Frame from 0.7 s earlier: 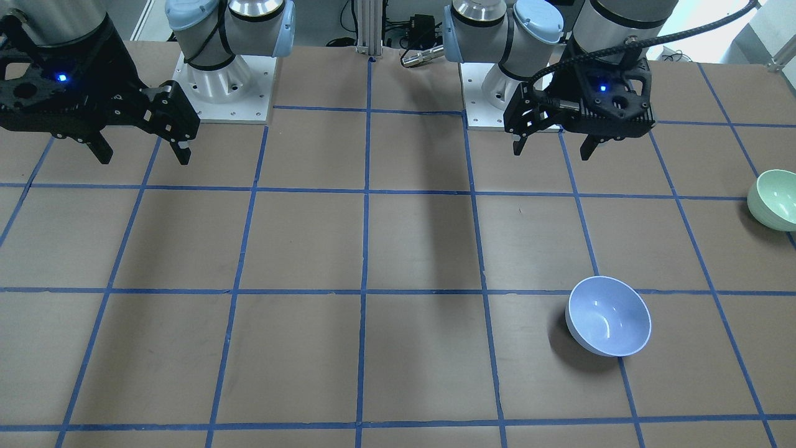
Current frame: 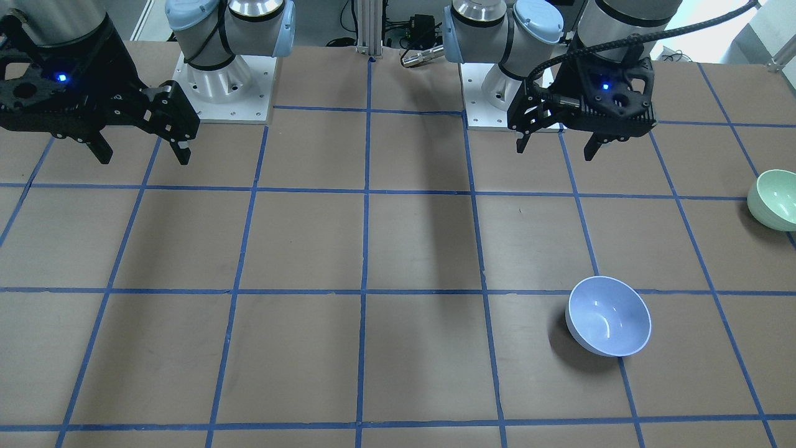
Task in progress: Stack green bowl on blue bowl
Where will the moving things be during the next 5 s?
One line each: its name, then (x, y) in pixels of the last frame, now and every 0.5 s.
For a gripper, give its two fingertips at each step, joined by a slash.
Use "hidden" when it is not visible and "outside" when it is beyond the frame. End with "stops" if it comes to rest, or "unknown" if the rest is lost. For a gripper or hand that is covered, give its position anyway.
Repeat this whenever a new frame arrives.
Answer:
robot's left gripper: (582, 156)/(520, 149) (630, 156)/(569, 142) (752, 165)/(695, 138) outside/(778, 137) outside outside (792, 193)/(777, 162) (769, 199)/(756, 168) (766, 198)/(758, 176) (767, 191)/(765, 184) (775, 188)/(772, 182)

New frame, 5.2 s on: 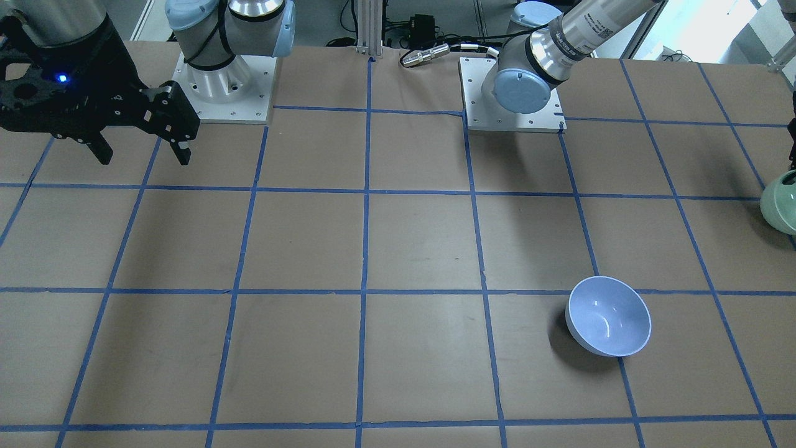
green bowl: (792, 203) hidden hidden (782, 254) (716, 277) (651, 301) (623, 309) (611, 312) stops
robot's left gripper: (784, 184)/(782, 180) outside outside (758, 245)/(757, 242) (659, 268)/(657, 266) (618, 275)/(617, 273) (610, 279)/(609, 277) (611, 282)/(608, 276) (634, 285)/(618, 248) (659, 217)/(622, 176) (630, 187)/(571, 156)

